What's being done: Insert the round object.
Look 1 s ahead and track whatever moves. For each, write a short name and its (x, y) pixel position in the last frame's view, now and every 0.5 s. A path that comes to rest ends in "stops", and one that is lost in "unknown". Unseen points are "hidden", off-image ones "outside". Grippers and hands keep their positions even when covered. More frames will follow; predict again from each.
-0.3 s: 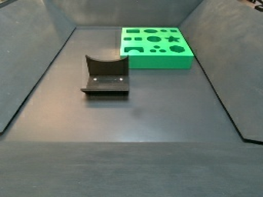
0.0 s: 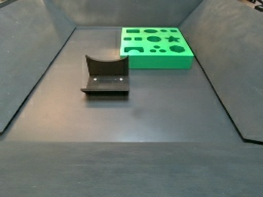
purple cylinder: hidden (157, 1) (156, 17)

